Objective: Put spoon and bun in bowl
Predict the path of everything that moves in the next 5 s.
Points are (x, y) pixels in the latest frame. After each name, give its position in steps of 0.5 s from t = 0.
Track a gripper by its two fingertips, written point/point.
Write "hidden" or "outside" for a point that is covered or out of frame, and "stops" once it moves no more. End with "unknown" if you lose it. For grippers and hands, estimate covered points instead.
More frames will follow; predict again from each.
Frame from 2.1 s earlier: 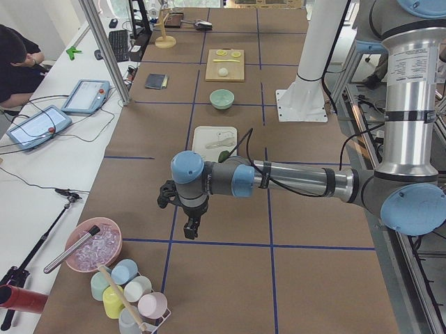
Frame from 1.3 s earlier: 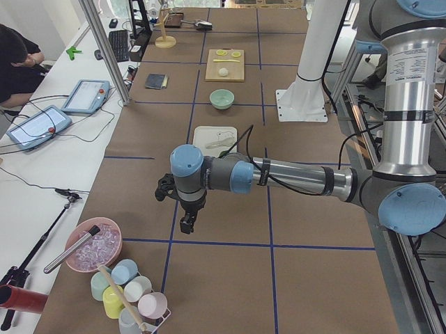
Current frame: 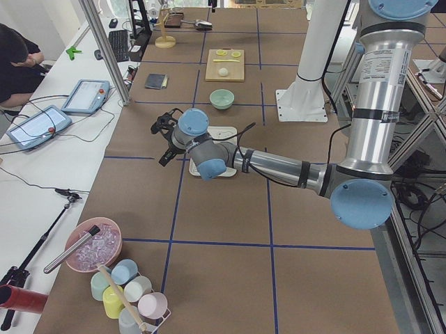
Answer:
white spoon: hidden (220, 143) (220, 143) (220, 143) (220, 143) (220, 142) (218, 136) (216, 125) (214, 106) (215, 104) (217, 102)
robot's left gripper: (165, 162)/(180, 146) (184, 152)/(193, 138) (202, 151)/(203, 138) (212, 149)/(211, 140) (213, 149)/(212, 141) (212, 146)/(211, 143) (211, 144)/(211, 141) (209, 129)/(209, 126) (208, 109)/(207, 107) (212, 102)/(211, 100) (214, 102)/(211, 98)

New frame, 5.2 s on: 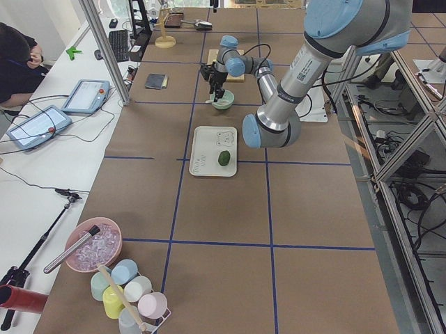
robot's left gripper: (215, 102)/(212, 95) (207, 107)/(210, 97) (176, 127)/(188, 118) (148, 183)/(166, 170) (183, 234)/(194, 210) (195, 256)/(204, 230) stops
robot's right gripper: (212, 17)/(209, 11) (212, 17)/(208, 11) (208, 16)/(205, 11) (206, 21)/(204, 17) (213, 36)/(211, 31) (222, 52)/(220, 45) (226, 64)/(224, 57) (224, 71)/(221, 63) (223, 74)/(221, 67) (222, 76)/(220, 70) (222, 77)/(220, 71)

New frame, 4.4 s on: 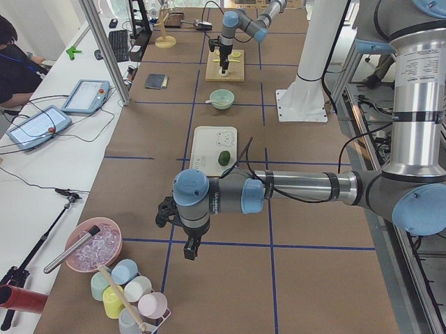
round white bun: (223, 72) (223, 72) (223, 72) (222, 72) (220, 75) (221, 91) (222, 95) (223, 97) stops
robot's right gripper: (222, 76)/(220, 70) (222, 76)/(220, 71) (222, 76)/(221, 72) (221, 75)/(221, 74) (219, 77)/(219, 77) (219, 94)/(220, 93) (221, 100)/(221, 98) (220, 100)/(220, 91) (202, 69)/(200, 60) (197, 29)/(193, 22) (215, 13)/(213, 7)

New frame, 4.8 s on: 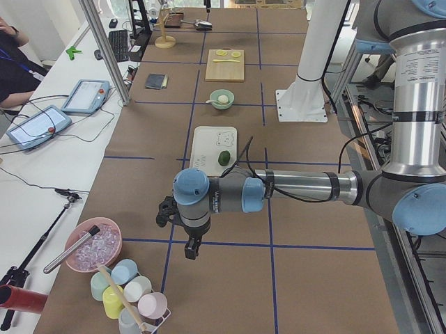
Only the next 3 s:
robot's right gripper: (207, 17)/(204, 10) (222, 11)/(221, 5) stops

